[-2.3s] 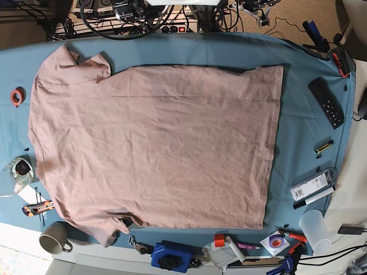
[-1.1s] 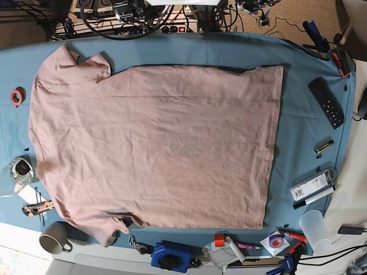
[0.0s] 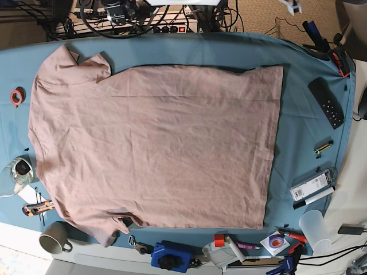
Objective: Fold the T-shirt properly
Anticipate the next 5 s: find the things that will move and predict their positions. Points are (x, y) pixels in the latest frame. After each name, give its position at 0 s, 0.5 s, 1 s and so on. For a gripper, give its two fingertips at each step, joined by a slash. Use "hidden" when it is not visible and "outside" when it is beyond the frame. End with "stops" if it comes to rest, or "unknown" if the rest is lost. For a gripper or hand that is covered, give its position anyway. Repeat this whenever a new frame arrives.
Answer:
robot's left gripper: outside outside outside outside (318, 20)/(318, 20) (318, 21)/(318, 21) (318, 21)/(318, 21) (318, 22)/(318, 22) (326, 49)/(318, 49) (303, 76)/(290, 75) (289, 83)/(277, 82)
robot's right gripper: (155, 4)/(155, 4) outside outside (60, 14)/(60, 14) (35, 39)/(35, 39) (40, 38)/(27, 40) (46, 46)/(39, 43) (53, 58)/(50, 54) (66, 64)/(64, 60) stops

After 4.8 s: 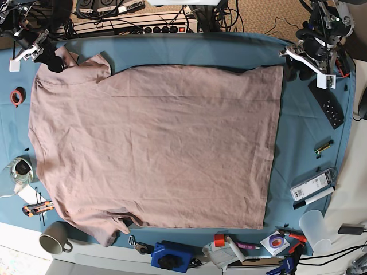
pink T-shirt: (150, 146) (150, 146) (150, 146) (150, 146) (150, 146) (150, 146) (151, 137) (155, 123) (155, 125) (154, 130) (153, 139)
robot's left gripper: (299, 80)/(286, 81) (284, 82)/(274, 83) (286, 78)/(277, 79) (263, 81)/(254, 81) (271, 86)/(264, 87) (269, 85)/(268, 85) (270, 74)/(270, 74) (286, 61)/(286, 61) (285, 63)/(285, 63) (285, 76)/(285, 76) (285, 90)/(284, 90)
robot's right gripper: (67, 64)/(64, 60) (67, 63)/(64, 60) (67, 63)/(64, 60) (67, 64)/(64, 60) (66, 65)/(64, 62) (66, 66)/(66, 66) (58, 51)/(58, 51) (51, 42)/(51, 42) (50, 52)/(50, 52) (59, 66)/(59, 66) (56, 84)/(56, 84)

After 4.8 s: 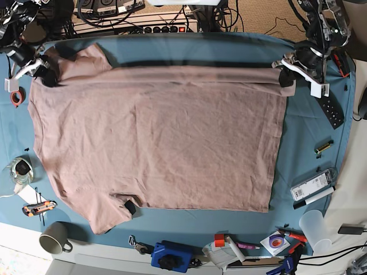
pink T-shirt: (154, 136) (153, 145) (153, 149) (153, 153) (153, 157) (153, 159) stops
robot's left gripper: (285, 87)/(284, 87) (286, 103)/(285, 103) (282, 124)/(281, 124) (278, 137)/(278, 137) (272, 155)/(271, 155) (270, 163)/(270, 163) (270, 163)/(269, 164) (271, 168)/(261, 168) (269, 179)/(256, 179) (289, 171)/(278, 172) (301, 148)/(289, 147)
robot's right gripper: (58, 79)/(57, 79) (53, 95)/(52, 95) (54, 106)/(53, 106) (62, 124)/(62, 124) (59, 130)/(59, 130) (58, 139)/(57, 139) (60, 154)/(60, 154) (62, 155)/(59, 153) (41, 162)/(38, 159) (13, 150)/(11, 147) (17, 107)/(14, 104)

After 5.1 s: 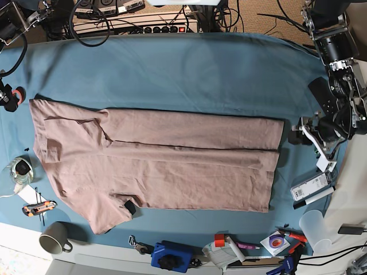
pink T-shirt: (153, 160) (153, 160) (153, 160) (153, 160) (153, 160) (153, 160) (153, 159) (156, 152) (160, 135) (163, 121) (163, 114)
robot's left gripper: (301, 145)/(289, 144) (300, 143)/(289, 142) (301, 144)/(289, 142) (292, 144)/(281, 144) (288, 140)/(276, 140) (278, 140)/(270, 140) (267, 130)/(266, 131) (280, 128)/(279, 128) (290, 109)/(289, 109) (297, 85)/(297, 85) (296, 74)/(296, 74)
robot's right gripper: (19, 106)/(14, 101) (26, 118)/(19, 114) (42, 114)/(34, 110) (52, 111)/(46, 107) (52, 112)/(46, 107) (51, 110)/(47, 108) (52, 110)/(51, 109) (47, 106)/(46, 105) (46, 82)/(45, 82) (45, 69)/(44, 68) (43, 62)/(42, 62)

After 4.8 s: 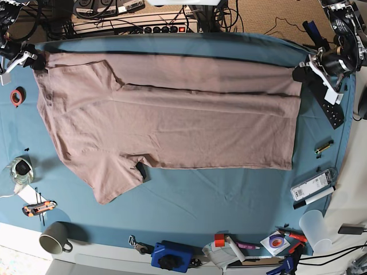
robot's left gripper: (297, 79)/(296, 79) (296, 73)/(295, 73) (303, 76)/(292, 74) (310, 90)/(296, 85) (310, 95)/(296, 89) (302, 94)/(288, 89) (301, 93)/(286, 88) stops
robot's right gripper: (46, 62)/(45, 62) (43, 62)/(42, 62) (28, 77)/(25, 76) (7, 106)/(4, 104) (16, 159)/(12, 158) (53, 184)/(48, 183) (77, 168)/(72, 167) (78, 159)/(78, 158) (74, 150)/(74, 150) (66, 124)/(66, 123) (47, 153)/(45, 151)

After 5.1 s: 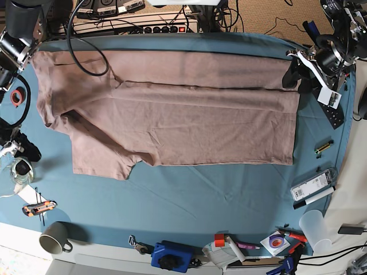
pink T-shirt: (165, 109) (165, 109) (165, 109) (165, 109) (165, 109) (165, 109) (165, 109) (164, 109) (164, 108) (164, 104) (167, 96)
robot's left gripper: (298, 94)/(284, 88) (298, 94)/(284, 88) (298, 96)/(284, 90) (300, 105)/(286, 100) (292, 137)/(278, 133) (291, 159)/(278, 157) (288, 156)/(278, 156) (274, 152)/(274, 152) (275, 157)/(274, 157) (288, 141)/(288, 141) (291, 128)/(290, 128)
robot's right gripper: (43, 154)/(40, 152) (68, 158)/(63, 156) (78, 155)/(73, 153) (92, 158)/(88, 156) (93, 157)/(88, 154) (94, 155)/(89, 153) (89, 152)/(87, 151) (90, 151)/(90, 151) (87, 158)/(86, 158) (80, 150)/(80, 150) (64, 128)/(64, 128)

